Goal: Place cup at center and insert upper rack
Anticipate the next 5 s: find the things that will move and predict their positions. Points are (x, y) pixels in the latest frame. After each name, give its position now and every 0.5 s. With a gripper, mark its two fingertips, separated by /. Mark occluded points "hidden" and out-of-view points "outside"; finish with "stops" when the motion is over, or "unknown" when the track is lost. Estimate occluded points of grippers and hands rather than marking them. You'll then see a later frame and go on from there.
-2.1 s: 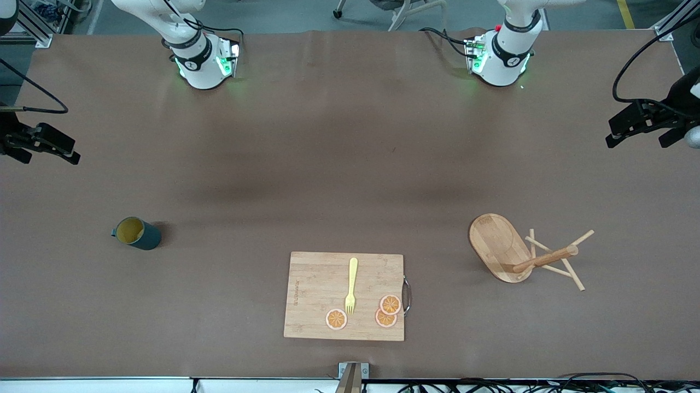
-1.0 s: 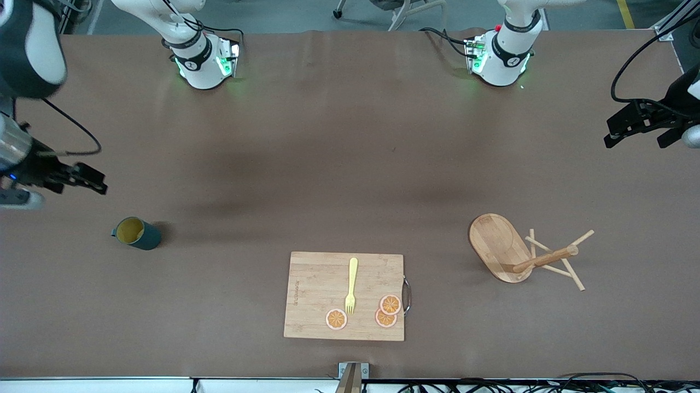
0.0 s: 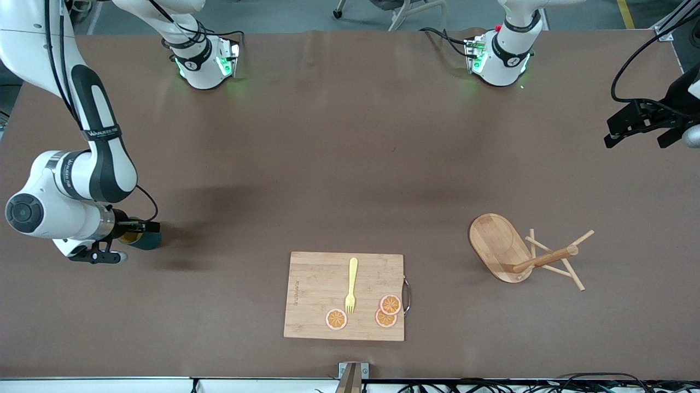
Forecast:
dark teal mug: (138, 234) (140, 234) (143, 234) (156, 235) hidden hidden hidden (371, 183) (377, 180) stops
robot's right gripper: (126, 226)/(155, 228) (136, 230)/(159, 231) (147, 231)/(154, 231) (160, 232)/(161, 232) (219, 226)/(221, 225) (315, 193)/(316, 193) (360, 182)/(362, 182) (387, 169)/(388, 169) (389, 174)/(390, 174) (386, 174)/(392, 174) (377, 173)/(404, 173)

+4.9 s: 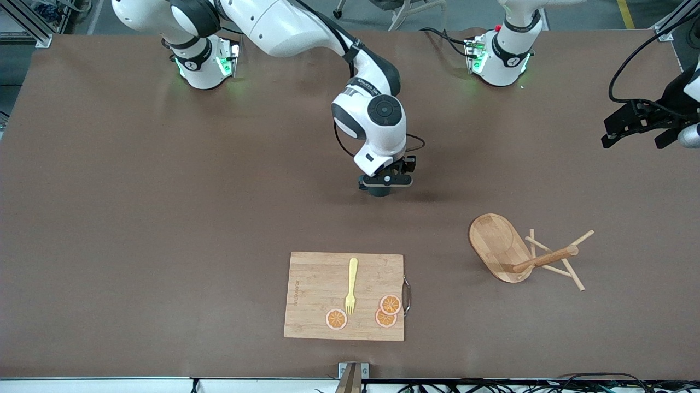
robot's left gripper: (605, 144)/(655, 144) (566, 142)/(616, 147) (518, 144)/(564, 147) (451, 142)/(493, 137) (394, 144)/(431, 131) (363, 153)/(392, 136) (344, 157)/(370, 140) (329, 151)/(357, 139) (333, 153)/(360, 144) (336, 162)/(362, 156) (337, 170)/(363, 165)
robot's right gripper: (379, 173)/(401, 174) (370, 166)/(402, 168) (237, 192)/(277, 197) (68, 220)/(109, 223) (7, 197)/(53, 197) (18, 182)/(63, 182) (30, 167)/(76, 166) (34, 159)/(79, 158) stops

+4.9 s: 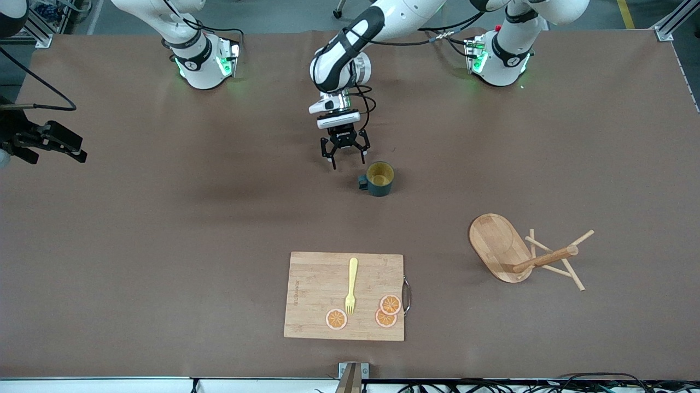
dark teal mug: (377, 179) (377, 179) (378, 179) (378, 179) (380, 180) (375, 185) (369, 186) (363, 186) (358, 181) (377, 172) (414, 178)
robot's left gripper: (336, 169)/(363, 163) (336, 178)/(362, 173) (334, 183)/(360, 179) (335, 188)/(361, 183) (339, 193)/(364, 188) (343, 197)/(360, 193) (349, 197)/(354, 196) (346, 197)/(347, 197) (336, 193)/(337, 192) (345, 184)/(347, 183) (380, 185)/(381, 183)

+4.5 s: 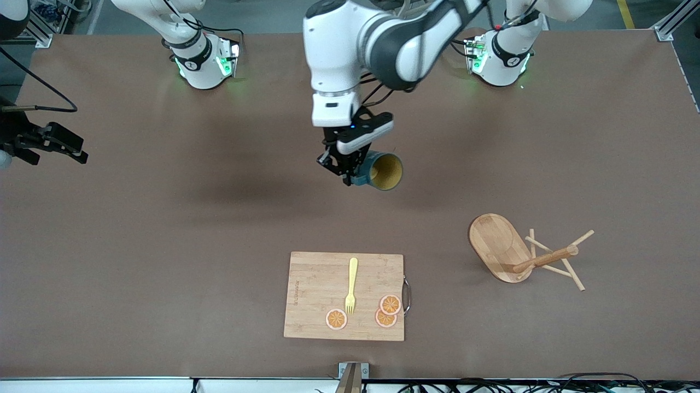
dark teal mug: (378, 171) (417, 179) (455, 186) (486, 195) (495, 210) (503, 218) (506, 228) (511, 232) (518, 235) (523, 237) (527, 240)
robot's left gripper: (346, 184)/(348, 183) (383, 186)/(384, 184) (437, 205)/(437, 203) (481, 221)/(481, 219) (488, 237)/(488, 235) (494, 243)/(494, 241) (498, 254)/(498, 252) (499, 257)/(498, 255) (507, 259)/(506, 257) (515, 262)/(515, 260) (524, 265)/(524, 263)

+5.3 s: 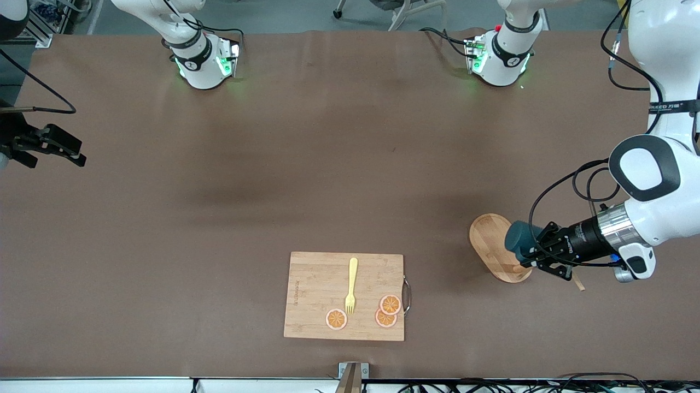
robot's left gripper: (524, 265)/(523, 262) (542, 280)/(538, 252) (558, 283)/(559, 251) (569, 263)/(576, 232) (580, 215)/(606, 194) (620, 163)/(661, 155) (653, 138)/outside (651, 140)/(698, 136) (648, 148)/(694, 143) (651, 148)/(697, 143) (642, 148)/(688, 145)

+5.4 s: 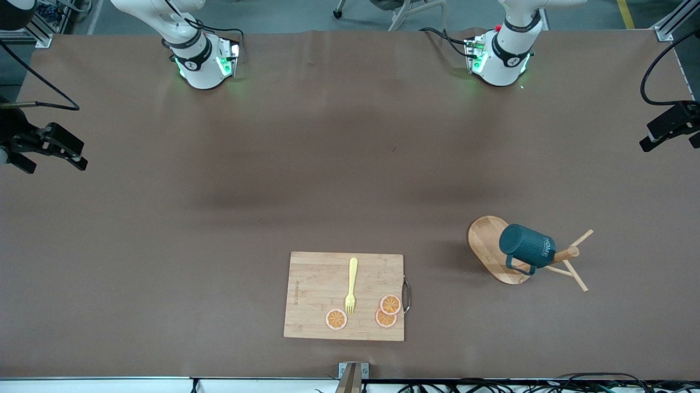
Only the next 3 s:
robot's left gripper: (645, 148)/(691, 144) (645, 148)/(691, 144) (649, 148)/(695, 144) (647, 148)/(694, 144) (647, 148)/(693, 144) (625, 146)/(672, 145) (621, 144)/(669, 147)

